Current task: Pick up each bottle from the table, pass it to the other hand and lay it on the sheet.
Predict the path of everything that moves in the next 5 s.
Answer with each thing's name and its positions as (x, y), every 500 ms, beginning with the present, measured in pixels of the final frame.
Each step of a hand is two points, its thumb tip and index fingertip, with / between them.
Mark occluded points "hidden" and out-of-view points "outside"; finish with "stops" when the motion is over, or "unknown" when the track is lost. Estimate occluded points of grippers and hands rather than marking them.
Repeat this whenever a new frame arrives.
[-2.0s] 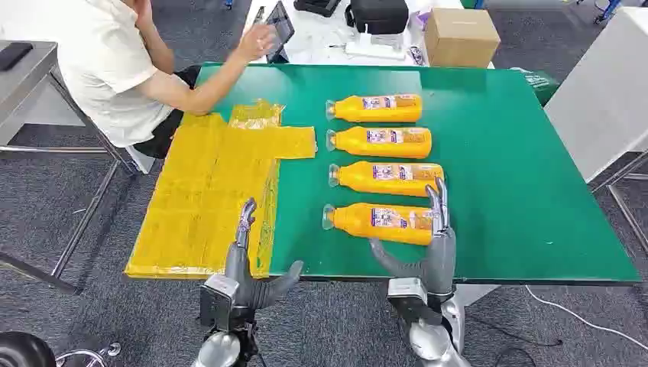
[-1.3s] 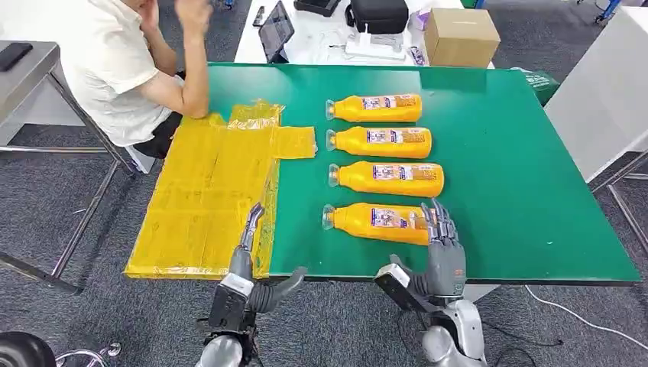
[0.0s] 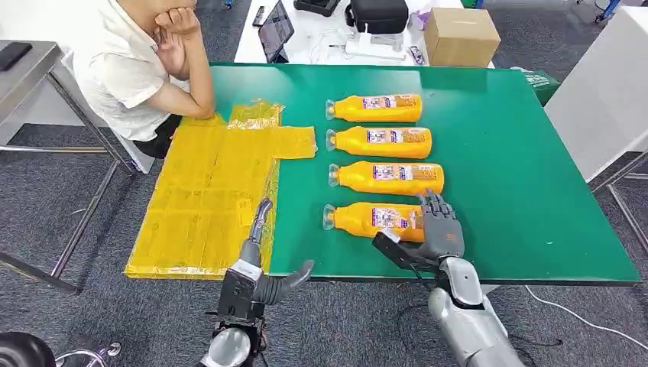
orange detergent bottle: (386, 223) (390, 218) (394, 213) (393, 212) (376, 225) (359, 239) (330, 239) (299, 243) (286, 237) (267, 223) (237, 192)
left robot hand: (311, 263)/(269, 200) (316, 263)/(277, 199) (321, 264)/(284, 199) (323, 263)/(286, 198) (313, 252)/(269, 193) (303, 242)/(251, 189) (324, 270)/(291, 227) (322, 253)/(282, 221) (308, 247)/(271, 217) (290, 233)/(249, 206) (266, 207)/(218, 179)
right robot hand: (399, 243)/(421, 196) (405, 239)/(427, 196) (412, 235)/(432, 196) (413, 237)/(431, 200) (391, 259)/(405, 218) (370, 282)/(379, 235) (342, 282)/(350, 233) (325, 286)/(319, 231) (313, 291)/(309, 224) (305, 291)/(308, 215) (311, 274)/(336, 203)

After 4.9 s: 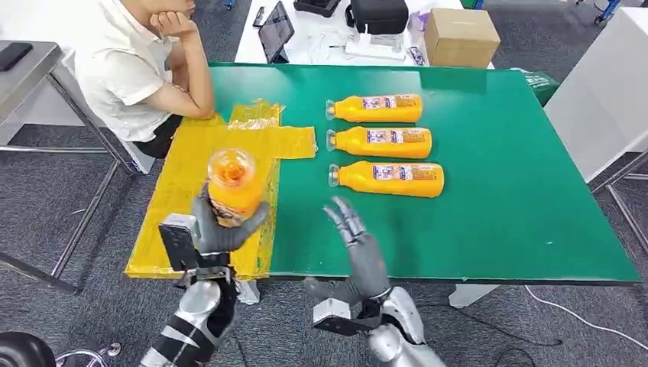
orange detergent bottle: (234, 191) (248, 196) (233, 211) (233, 212) (233, 214) (233, 215) (230, 209) (232, 166) (238, 106) stops
orange detergent bottle: (389, 178) (389, 178) (389, 178) (389, 192) (389, 206) (390, 220) (390, 226) (390, 229) (389, 227) (387, 223) (386, 219)
left robot hand: (266, 205)/(211, 180) (265, 216)/(246, 174) (243, 229)/(240, 188) (251, 229)/(236, 179) (260, 230)/(233, 171) (268, 230)/(229, 163) (250, 235)/(193, 178) (240, 239)/(174, 187) (243, 239)/(178, 186) (248, 236)/(184, 181) (252, 233)/(189, 176)
right robot hand: (307, 281)/(326, 208) (328, 247)/(376, 181) (318, 239)/(360, 175) (327, 249)/(366, 182) (336, 260)/(371, 190) (345, 270)/(376, 197) (400, 259)/(421, 199) (429, 256)/(442, 204) (421, 259)/(432, 208) (416, 252)/(428, 205) (410, 245)/(423, 201)
person's right hand: (164, 17)/(152, 21) (153, 16)/(141, 19) (156, 16)/(144, 19) (209, 83)/(209, 81) (263, 149)/(275, 144) (316, 216)/(340, 206) (279, 212)/(305, 203) (263, 169)/(287, 161) (272, 110)/(291, 105) (273, 116)/(288, 116) (275, 122)/(284, 126)
person's left hand: (162, 38)/(165, 26) (158, 36)/(159, 25) (158, 36)/(160, 25) outside outside outside outside (167, 77)/(176, 81) stops

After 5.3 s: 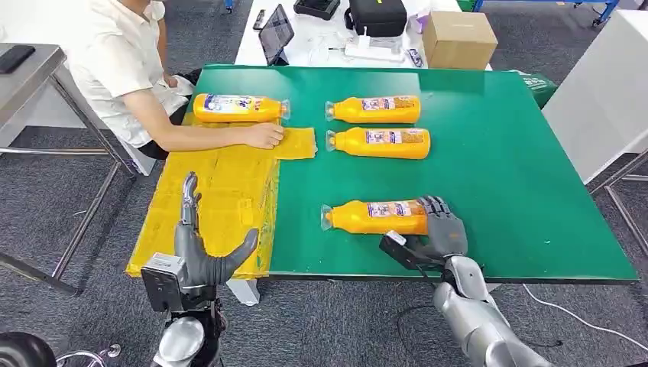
orange detergent bottle: (385, 217) (378, 214) (382, 199) (322, 221) (282, 241) (275, 246) (274, 238) (273, 230) (272, 225) (262, 220) (237, 194)
left robot hand: (255, 231)/(192, 173) (256, 232)/(202, 180) (263, 256)/(222, 211) (286, 274)/(253, 228) (300, 272)/(269, 216) (300, 267)/(274, 209) (294, 255)/(259, 218) (290, 245)/(249, 222) (290, 239)/(247, 213) (281, 235)/(239, 204) (250, 213)/(221, 176)
right robot hand: (407, 241)/(420, 199) (406, 241)/(416, 202) (397, 238)/(418, 200) (344, 256)/(357, 213) (310, 273)/(316, 226) (298, 285)/(303, 235) (287, 294)/(299, 236) (282, 296)/(300, 230) (293, 294)/(305, 229) (300, 290)/(312, 228) (307, 266)/(333, 205)

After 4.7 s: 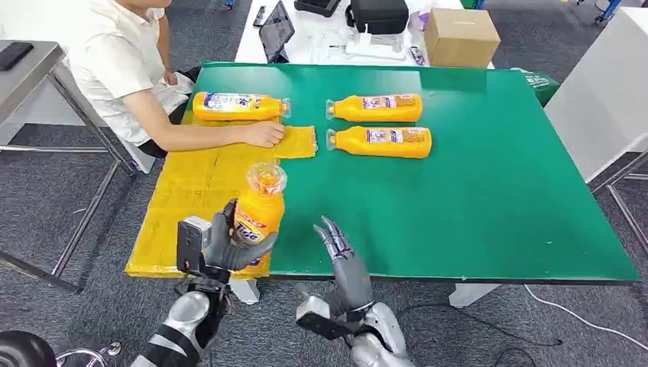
orange detergent bottle: (257, 218) (229, 189) (225, 205) (225, 211) (223, 208) (222, 214) (217, 209) (218, 193) (229, 159) (238, 133) (238, 133)
orange detergent bottle: (381, 142) (381, 142) (381, 142) (381, 143) (382, 146) (376, 209) (374, 217) (372, 222) (372, 221) (372, 219) (372, 214)
left robot hand: (275, 234)/(235, 201) (239, 209)/(217, 169) (230, 226)/(222, 178) (229, 236)/(235, 180) (239, 233)/(244, 169) (259, 248)/(263, 182) (267, 252)/(234, 182) (270, 253)/(215, 182) (268, 251)/(210, 181) (266, 248)/(208, 179) (272, 246)/(215, 175)
right robot hand: (300, 287)/(315, 225) (308, 258)/(339, 197) (302, 257)/(338, 194) (299, 262)/(334, 199) (308, 268)/(341, 208) (326, 270)/(363, 209) (377, 257)/(399, 202) (406, 249)/(419, 197) (402, 247)/(416, 196) (397, 245)/(412, 195) (394, 240)/(406, 195)
person's right hand: (276, 124)/(283, 130) (275, 124)/(282, 130) (275, 123)/(282, 130) (283, 127)/(292, 131) (321, 146)/(338, 140) (304, 207)/(328, 199) (260, 209)/(285, 201) (231, 179)/(253, 174) (225, 101)/(239, 101) (222, 41)/(228, 45) (228, 46)/(235, 52)
second person's hand: outside (631, 143)/(615, 161) (629, 158)/(614, 174) outside outside outside outside outside outside outside outside

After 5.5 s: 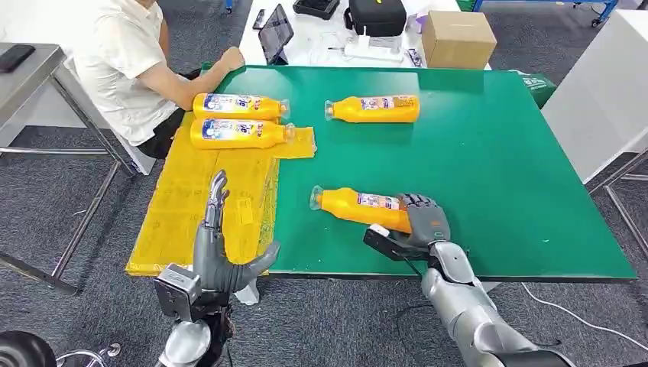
orange detergent bottle: (372, 209) (360, 203) (348, 197) (329, 197) (280, 218) (240, 233) (232, 226) (222, 217) (198, 199) (217, 192) (232, 202)
left robot hand: (277, 243)/(223, 171) (279, 252)/(235, 187) (280, 260)/(247, 202) (282, 265)/(256, 213) (282, 256)/(257, 204) (281, 248)/(256, 197) (273, 241)/(247, 199) (262, 232)/(230, 200) (238, 211)/(177, 200) (236, 210)/(205, 181) (239, 223)/(234, 180)
right robot hand: (391, 234)/(401, 196) (379, 234)/(391, 195) (366, 233)/(381, 193) (350, 237)/(363, 195) (317, 258)/(318, 208) (287, 276)/(280, 219) (269, 285)/(274, 220) (258, 291)/(272, 220) (278, 288)/(284, 222) (284, 277)/(288, 209) (281, 271)/(286, 202)
person's right hand: (234, 52)/(242, 59) (234, 51)/(242, 58) (233, 50)/(242, 57) (233, 50)/(242, 57) (233, 49)/(241, 56) (233, 49)/(241, 56) (233, 49)/(241, 56) (243, 52)/(252, 58) (293, 71)/(307, 67) (321, 99)/(337, 91) (327, 113)/(343, 105)

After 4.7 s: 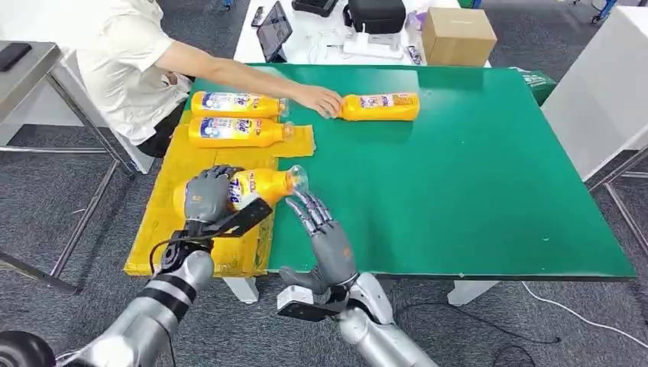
orange detergent bottle: (237, 193) (229, 209) (234, 214) (234, 214) (235, 214) (234, 202) (230, 160) (229, 152) stops
orange detergent bottle: (375, 108) (375, 108) (375, 108) (371, 163) (368, 217) (367, 227) (367, 224) (365, 221) (363, 219) (354, 220) (342, 195)
left robot hand: (241, 215)/(237, 168) (237, 228)/(232, 188) (261, 238)/(262, 181) (256, 224)/(231, 165) (251, 211)/(201, 148) (224, 213)/(166, 166) (229, 229)/(175, 181) (239, 229)/(187, 179) (250, 226)/(201, 173) (255, 226)/(208, 173) (269, 249)/(240, 199)
right robot hand: (282, 271)/(288, 200) (279, 271)/(285, 204) (280, 274)/(287, 207) (288, 275)/(297, 207) (295, 276)/(308, 208) (327, 278)/(340, 212) (396, 252)/(402, 198) (402, 246)/(406, 198) (392, 244)/(396, 201) (386, 245)/(387, 203) (359, 232)/(377, 192)
person's right hand: (327, 113)/(342, 104) (327, 114)/(343, 105) (327, 115)/(342, 106) (313, 163)/(332, 150) (299, 212)/(322, 193) (266, 208)/(291, 201) (260, 170)/(283, 167) (241, 120)/(259, 120) (220, 66)/(230, 70) (216, 57)/(224, 61) (215, 55)/(223, 60)

